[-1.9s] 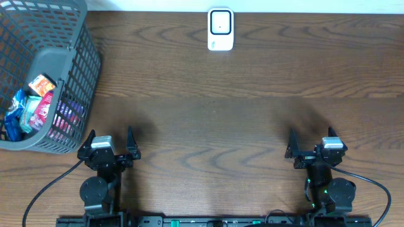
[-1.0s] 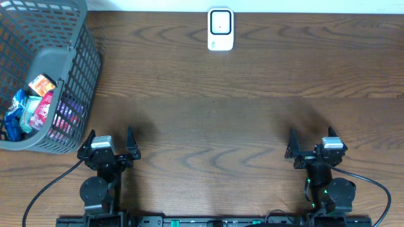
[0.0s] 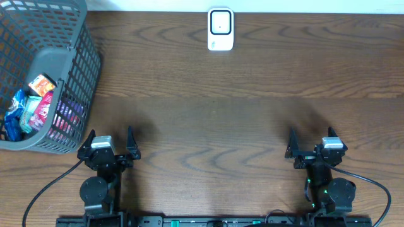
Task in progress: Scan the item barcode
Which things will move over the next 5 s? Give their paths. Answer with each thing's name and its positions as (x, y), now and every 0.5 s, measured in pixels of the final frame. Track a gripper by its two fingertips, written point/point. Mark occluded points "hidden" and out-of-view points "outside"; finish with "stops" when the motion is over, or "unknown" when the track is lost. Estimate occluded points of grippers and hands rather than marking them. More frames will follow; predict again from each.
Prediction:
left gripper: (93, 130)/(130, 126) (93, 130)/(130, 126) (93, 130)/(130, 126) (93, 130)/(130, 126) (93, 130)/(130, 126) (93, 130)/(130, 126) (96, 129)/(133, 126) (115, 120)/(151, 133) (121, 96)/(155, 111) (116, 77)/(149, 80) (64, 56)/(94, 62)

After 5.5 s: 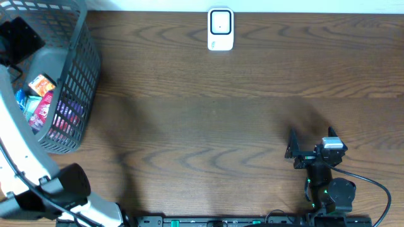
left gripper: (13, 35)/(39, 44) (17, 57)/(41, 59) (25, 77)/(48, 73) (33, 96)/(53, 91) (35, 104)/(54, 101) (42, 106)/(48, 105) (37, 87)/(43, 85) (11, 68)/(30, 66) (30, 85)/(53, 81) (34, 99)/(53, 96) (40, 107)/(49, 106)

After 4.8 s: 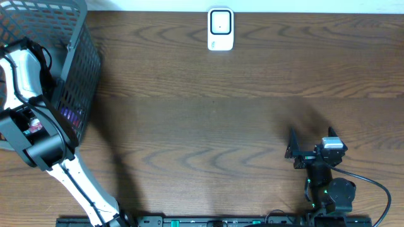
red and purple packet: (54, 120) (44, 113) (35, 79) (99, 40) (180, 65) (227, 101) (232, 102) stops
left gripper: (37, 107)/(53, 105) (36, 99)/(42, 98) (30, 69)/(37, 72) (94, 41)/(99, 52) (177, 61)/(184, 69) (226, 93)/(241, 95) (142, 41)/(158, 52) (55, 27)/(74, 39) (6, 65)/(28, 65) (21, 80)/(44, 73) (34, 81)/(54, 75)

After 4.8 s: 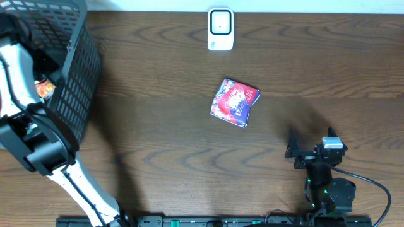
small orange packet: (42, 85) (42, 85) hidden (51, 62) (112, 27) (229, 65) (267, 102) (271, 111) stops
left gripper: (33, 77)/(54, 71) (35, 84)/(53, 79) (37, 84)/(50, 79) (45, 61)/(59, 59) (104, 24)/(115, 35) (220, 64)/(231, 66) (251, 93)/(269, 93) (175, 87)/(192, 87) (78, 74)/(91, 73) (2, 69)/(14, 67) (13, 94)/(34, 89)

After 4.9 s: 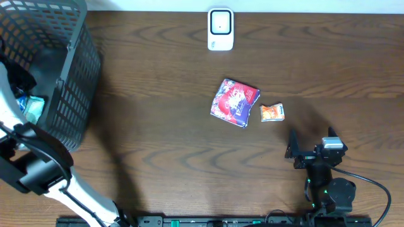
teal packet: (32, 114) (32, 114) (32, 115) (31, 115) (30, 115) (30, 114) hidden hidden hidden hidden (47, 61)
left gripper: (10, 92)/(32, 87) (23, 101)/(44, 95) (24, 107)/(44, 103) (29, 106)/(40, 103) (29, 97)/(43, 93) (27, 89)/(48, 86) (26, 99)/(47, 97) (18, 110)/(41, 110) (18, 115)/(34, 115) (30, 96)/(43, 96) (37, 66)/(52, 66)

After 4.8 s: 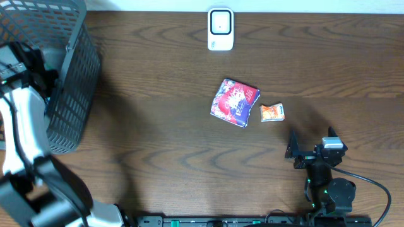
teal packet: (42, 79) (54, 40) (122, 39) (187, 74) (202, 90) (209, 88) stops
blue snack packet: hidden (27, 19) (101, 41) (174, 82) (177, 100) (173, 99) stops
left gripper: (37, 82)/(49, 82) (38, 47)/(55, 48) (105, 45)/(121, 48) (172, 77)/(187, 79) (183, 93)/(202, 93) (178, 83)/(200, 84) (171, 76)/(195, 78) stops
right gripper: (292, 129)/(331, 127) (292, 129)/(331, 127) (292, 129)/(331, 127) (292, 129)/(331, 127) (292, 129)/(331, 127) (292, 129)/(331, 127) (292, 129)/(331, 127) (292, 129)/(331, 127) (292, 128)/(331, 124) (291, 128)/(330, 120) (291, 127)/(330, 115)

